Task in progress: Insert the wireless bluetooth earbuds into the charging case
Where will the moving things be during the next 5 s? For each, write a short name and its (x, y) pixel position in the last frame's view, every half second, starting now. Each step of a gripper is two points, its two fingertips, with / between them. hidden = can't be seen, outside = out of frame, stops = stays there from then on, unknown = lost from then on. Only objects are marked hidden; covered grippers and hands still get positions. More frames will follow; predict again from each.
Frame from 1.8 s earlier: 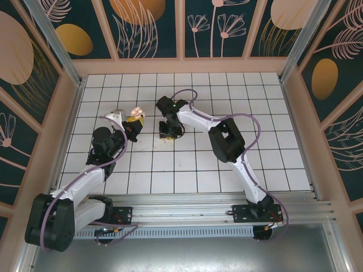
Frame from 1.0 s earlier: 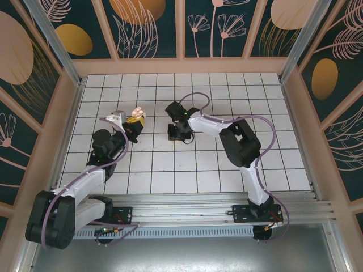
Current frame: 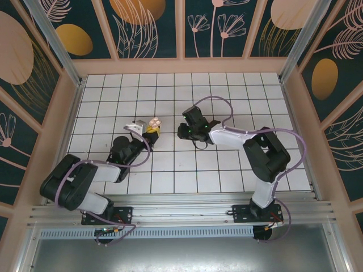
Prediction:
cream earbud charging case: (154, 124) (160, 126) (164, 128) (164, 128) (164, 127) (164, 127) (164, 127) (164, 127) (165, 127) (166, 127) (170, 128)
robot's left gripper: (155, 127)/(157, 128) (161, 130)/(164, 132) (164, 132)/(166, 134) (164, 131)/(166, 134) (165, 131)/(167, 133) (165, 130)/(167, 133) (165, 131)/(167, 133) (165, 131)/(167, 133) (165, 131)/(167, 133) (166, 131)/(168, 133) (172, 131)/(173, 134)
robot's right gripper: (181, 132)/(184, 132) (183, 127)/(186, 127) (175, 123)/(177, 122) (171, 121)/(174, 120) (166, 125)/(168, 124) (164, 126)/(166, 125) (164, 126)/(167, 125) (164, 127)/(167, 125) (164, 128)/(168, 125) (166, 128)/(172, 124) (180, 119)/(186, 113)

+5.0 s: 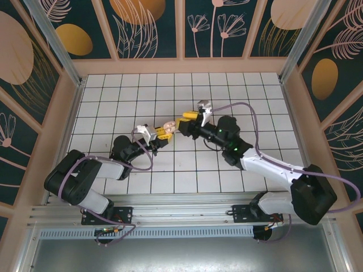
cream earbud charging case: (169, 128) (178, 133) (178, 134) (178, 133) (181, 127) (187, 127) (194, 124) (190, 122) (185, 123) hidden (183, 125)
cream wireless earbud: (170, 130) (176, 135) hidden hidden hidden hidden hidden hidden hidden hidden hidden
robot's left gripper: (170, 131)/(171, 134) (177, 135)/(178, 138) (178, 136)/(179, 139) (177, 134)/(178, 137) (179, 122)/(181, 124) (182, 128)/(184, 128) (191, 131)/(193, 131) (191, 126)/(193, 125) (185, 126)/(188, 125) (182, 129)/(187, 127) (164, 128)/(179, 123)
robot's right gripper: (177, 119)/(184, 115) (180, 124)/(184, 118) (177, 128)/(181, 124) (182, 136)/(184, 130) (205, 121)/(212, 121) (210, 127)/(218, 129) (209, 131)/(216, 133) (209, 131)/(216, 134) (209, 131)/(216, 134) (209, 131)/(216, 134) (211, 128)/(220, 130)

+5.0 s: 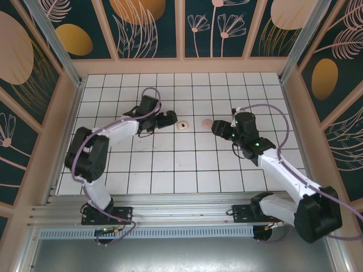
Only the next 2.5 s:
robot's left gripper: (158, 125)/(174, 119) (98, 121)/(118, 112) (86, 145)/(105, 135) (91, 132)/(112, 126) (91, 127)/(111, 121) (91, 127)/(111, 121)
robot's right gripper: (215, 124)/(227, 127) (245, 122)/(262, 131) (246, 120)/(264, 125) stops

